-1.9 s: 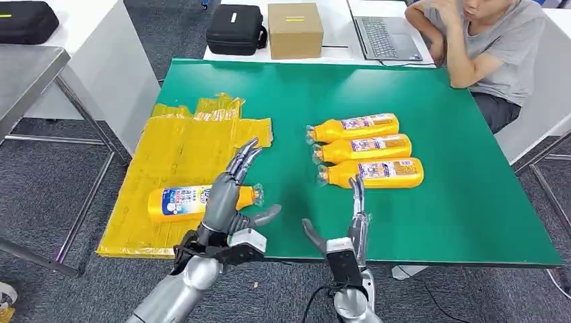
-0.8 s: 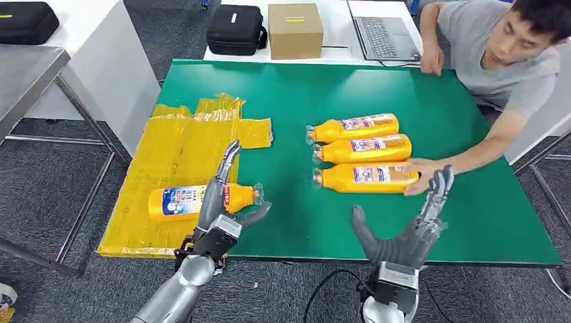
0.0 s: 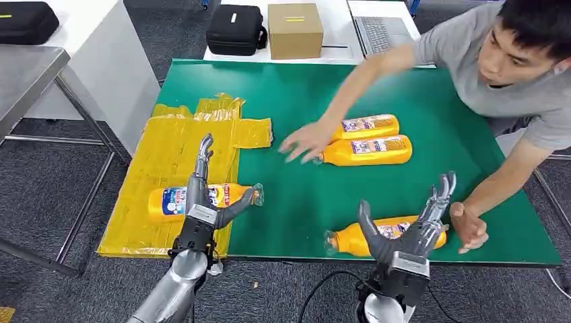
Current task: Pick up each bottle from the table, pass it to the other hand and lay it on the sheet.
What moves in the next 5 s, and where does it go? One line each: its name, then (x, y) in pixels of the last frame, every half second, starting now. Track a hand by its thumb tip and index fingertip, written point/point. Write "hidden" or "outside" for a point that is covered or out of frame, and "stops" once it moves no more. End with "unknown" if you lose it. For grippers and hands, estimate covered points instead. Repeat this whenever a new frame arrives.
orange juice bottle: (203, 201) (203, 137) (208, 107) stops
left robot hand: (254, 189)/(211, 137) (244, 189)/(199, 137) (235, 192)/(190, 142) (231, 188)/(185, 139) (232, 181)/(188, 131) (232, 178)/(186, 128) (233, 179)/(189, 128) (234, 179)/(191, 128) (233, 181)/(189, 131) stops
right robot hand: (363, 202)/(444, 176) (356, 197)/(432, 163) (365, 196)/(440, 164) (364, 195)/(428, 160) (367, 198)/(414, 161) (373, 208)/(413, 169) (373, 213)/(411, 172) (372, 219)/(406, 176) (380, 231)/(403, 182) (404, 241)/(419, 187) (410, 249)/(417, 195)
human hand on the left: (303, 161)/(286, 161) (252, 147)/(243, 143) (287, 116)/(277, 107) (395, 86)/(387, 89) (465, 64)/(461, 76) (457, 59)/(452, 68) (453, 58)/(447, 67) stops
human hand on the right: (455, 208)/(464, 248) (456, 217)/(467, 263) (464, 222)/(479, 251) (469, 128)/(472, 147) (492, 23)/(493, 25) outside outside outside outside outside outside

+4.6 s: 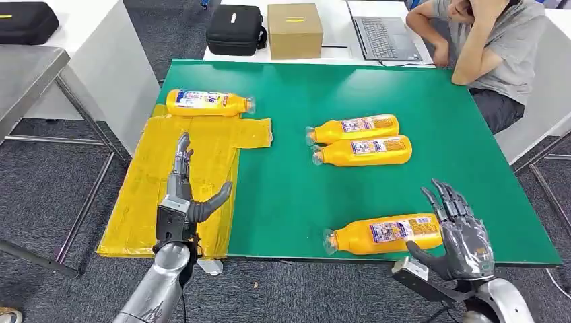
orange juice bottle: (386, 235) (386, 235) (386, 235) (386, 234) (386, 233) (385, 232) (385, 231) (385, 230) (383, 228) (381, 223) (375, 218)
left robot hand: (230, 183)/(186, 133) (232, 183)/(190, 132) (234, 183)/(193, 132) (237, 183)/(198, 131) (244, 182)/(207, 129) stops
right robot hand: (410, 243)/(423, 188) (410, 251)/(416, 197) (410, 259)/(408, 205) (405, 262)/(399, 208) (391, 258)/(387, 205) (388, 255)/(385, 203) (393, 254)/(389, 202) (397, 252)/(394, 202) (399, 250)/(395, 205) (397, 245)/(393, 205) (394, 240)/(392, 201)

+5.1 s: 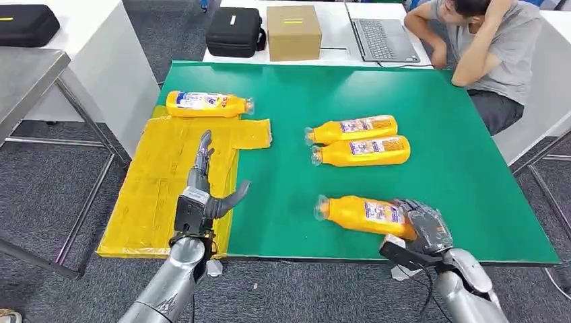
orange juice bottle: (374, 217) (383, 193) (384, 172) (350, 168) (328, 162) (327, 170) (331, 176) (344, 171) (318, 162) (301, 165) (288, 169)
left robot hand: (248, 182)/(210, 131) (254, 179)/(219, 132) (262, 178)/(231, 134) (280, 185)/(250, 137) (297, 188)/(269, 138) (306, 193)/(279, 145) (314, 198)/(290, 150) (319, 204)/(300, 149) (325, 202)/(302, 161) (321, 197)/(292, 162) (320, 188)/(284, 164)
right robot hand: (393, 239)/(392, 201) (388, 218)/(404, 183) (376, 200)/(406, 169) (344, 196)/(374, 164) (323, 192)/(352, 157) (326, 199)/(352, 164) (332, 205)/(357, 170) (343, 200)/(370, 168) (318, 193)/(343, 158) (310, 201)/(327, 162) (298, 204)/(314, 164)

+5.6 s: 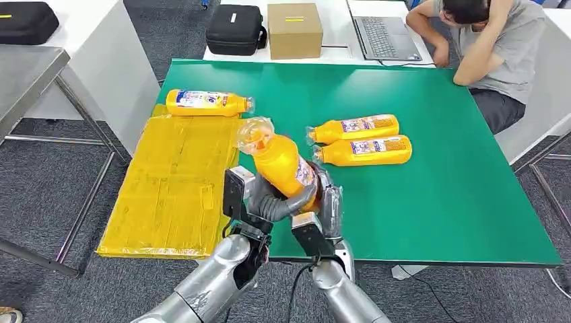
orange juice bottle: (281, 166) (275, 164) (276, 167) (259, 165) (225, 160) (208, 161) (207, 164) (206, 169) (205, 172) (202, 188) (202, 192)
left robot hand: (315, 184)/(278, 161) (306, 180)/(271, 160) (305, 180)/(270, 161) (285, 177)/(249, 158) (248, 171)/(209, 153) (230, 171)/(198, 152) (217, 180)/(213, 146) (210, 188)/(219, 148) (210, 191)/(218, 152) (206, 206)/(214, 169) (206, 210)/(215, 174)
right robot hand: (294, 202)/(309, 162) (287, 202)/(306, 155) (284, 205)/(309, 148) (279, 213)/(308, 160) (274, 226)/(310, 179) (277, 229)/(313, 184) stops

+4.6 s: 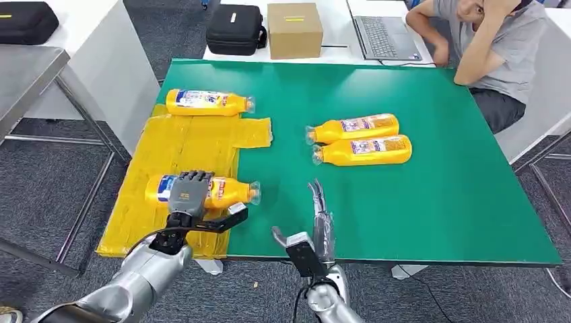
orange juice bottle: (202, 192) (202, 192) (208, 187) (211, 191) (211, 194) (211, 193) (211, 193) (211, 193) (211, 193) (208, 165) (205, 123)
orange juice bottle: (364, 151) (364, 151) (364, 151) (364, 151) (364, 151) (364, 151) (364, 151) (368, 159) (387, 201) (397, 227) (396, 228)
left robot hand: (205, 210)/(213, 173) (206, 210)/(215, 174) (218, 208)/(218, 168) (243, 210)/(232, 167) (271, 203)/(261, 158) (287, 198)/(278, 147) (290, 196)/(276, 140) (273, 189)/(242, 135) (268, 189)/(233, 138) (259, 185)/(219, 138) (249, 178)/(209, 136)
right robot hand: (274, 228)/(310, 184) (277, 230)/(311, 185) (278, 230)/(312, 185) (278, 230)/(312, 185) (279, 231)/(313, 184) (284, 230)/(318, 182) (298, 225)/(337, 178) (332, 211)/(391, 175) (339, 213)/(403, 178) (340, 216)/(404, 180) (329, 221)/(385, 181)
human hand on the left: (448, 56)/(442, 66) (448, 56)/(442, 66) (448, 56)/(442, 66) (448, 56)/(442, 66) (448, 56)/(442, 66) (455, 57)/(449, 66) (462, 62)/(458, 71) (433, 91)/(427, 97) (327, 158)/(316, 152) (256, 173)/(242, 158) (342, 119)/(331, 115)
human hand on the right: (480, 4)/(484, 0) (480, 4)/(484, 0) (480, 4)/(484, 0) (480, 4)/(484, 0) (480, 4)/(484, 0) (473, 44)/(473, 46) (455, 104)/(450, 114) (425, 139)/(420, 146) (434, 185)/(425, 192) (442, 212)/(431, 220) (448, 189)/(437, 195)

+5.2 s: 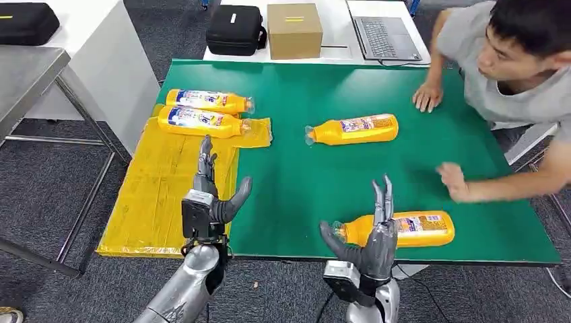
orange juice bottle: (396, 229) (395, 228) (395, 228) (394, 228) (391, 220) (389, 217) stops
left robot hand: (250, 178)/(210, 137) (255, 179)/(215, 136) (254, 191)/(219, 140) (253, 198)/(217, 145) (258, 193)/(223, 141) (262, 192)/(229, 142) (265, 193)/(233, 143) (267, 193)/(236, 144) (269, 194)/(239, 144) (275, 196)/(246, 144) (279, 198)/(250, 144)
right robot hand: (323, 223)/(375, 181) (319, 241)/(352, 196) (375, 247)/(393, 202) (397, 247)/(410, 199) (387, 243)/(398, 193) (383, 241)/(393, 191) (387, 242)/(393, 192) (396, 245)/(397, 196) (404, 247)/(401, 199) (410, 242)/(408, 194) (413, 237)/(413, 189)
human hand on the left: (439, 101)/(430, 112) (451, 89)/(440, 100) (462, 54)/(461, 63) (452, 52)/(447, 61) (449, 55)/(444, 64) (442, 55)/(437, 65) stops
human hand on the right: (449, 166)/(437, 170) (455, 110)/(451, 120) (488, 4)/(492, 0) (459, 2)/(466, 0) (453, 6)/(461, 0) (453, 8)/(463, 0) (456, 9)/(465, 0) (459, 9)/(467, 0) (463, 9)/(470, 0) stops

